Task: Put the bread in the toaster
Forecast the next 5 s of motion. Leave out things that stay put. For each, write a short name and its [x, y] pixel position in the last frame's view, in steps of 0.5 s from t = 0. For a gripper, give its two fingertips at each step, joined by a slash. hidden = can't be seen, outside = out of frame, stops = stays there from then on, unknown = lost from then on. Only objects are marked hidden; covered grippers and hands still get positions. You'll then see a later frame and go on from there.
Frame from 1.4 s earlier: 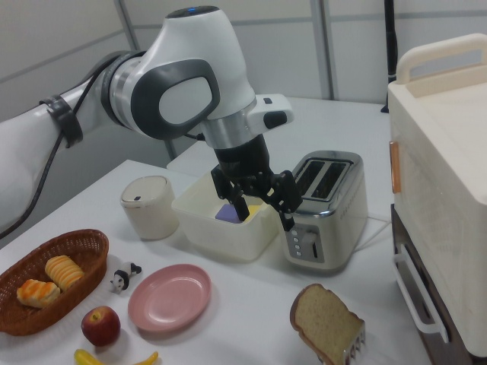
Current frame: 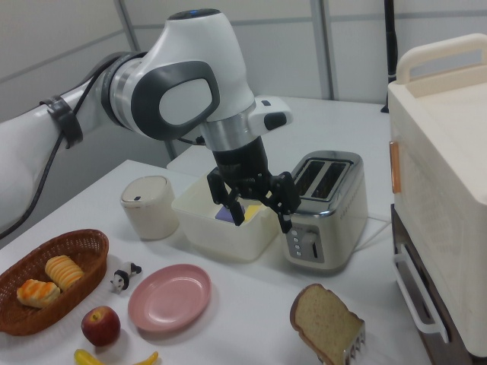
slice of bread: [327, 325] [327, 325] [327, 325] [328, 326] [330, 327] [331, 327] [332, 328] [332, 328] [331, 327] [331, 326] [333, 297]
gripper: [287, 230]/[244, 223] [289, 244]/[246, 237] [305, 270]/[263, 261] [320, 289]/[280, 280] [325, 301]/[289, 295] [314, 309]/[302, 307] [316, 308]/[300, 305] [324, 304]/[283, 297] [322, 316]/[294, 311] [312, 314]/[307, 314] [315, 291]/[311, 290]

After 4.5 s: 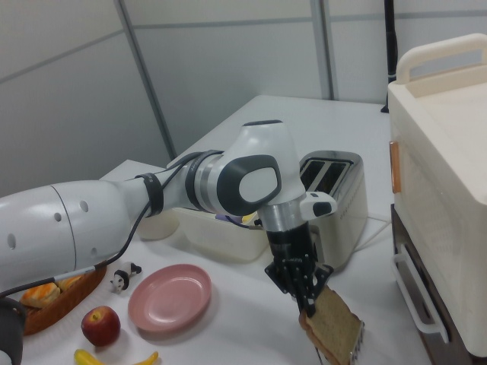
slice of bread: [331, 326] [333, 297] [335, 268] [335, 214] [333, 158] [329, 152] [323, 156] [320, 165] [318, 169] [317, 171] [316, 173]
gripper: [312, 314]/[307, 314] [315, 291]/[311, 290] [315, 261]/[311, 260] [316, 204]/[312, 202] [310, 158]/[307, 156] [297, 146]/[294, 144] [300, 160]/[297, 159] [300, 170]/[297, 168] [292, 184]/[289, 183] [293, 186]/[288, 184] [302, 190]/[284, 181]

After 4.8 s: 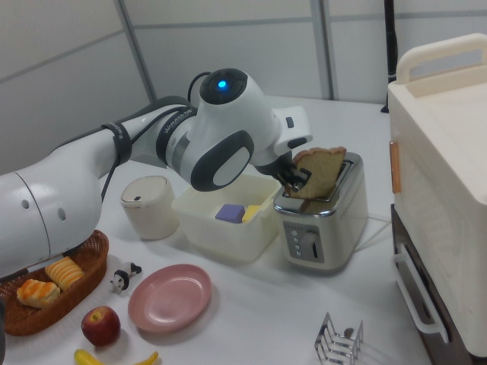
slice of bread: [316, 173] [316, 173] [315, 173] [311, 173] [308, 173] [311, 173] [316, 173] [321, 173] [329, 178] [333, 180] [333, 180]
gripper: [298, 188]/[288, 183] [302, 186]/[284, 178] [295, 182]/[291, 180] [295, 179]/[292, 177] [287, 184]/[284, 183] [287, 185]/[283, 183] [294, 183]/[290, 182] [302, 187]/[283, 179] [303, 186]/[283, 177] [303, 183]/[270, 170] [281, 208]/[242, 194]

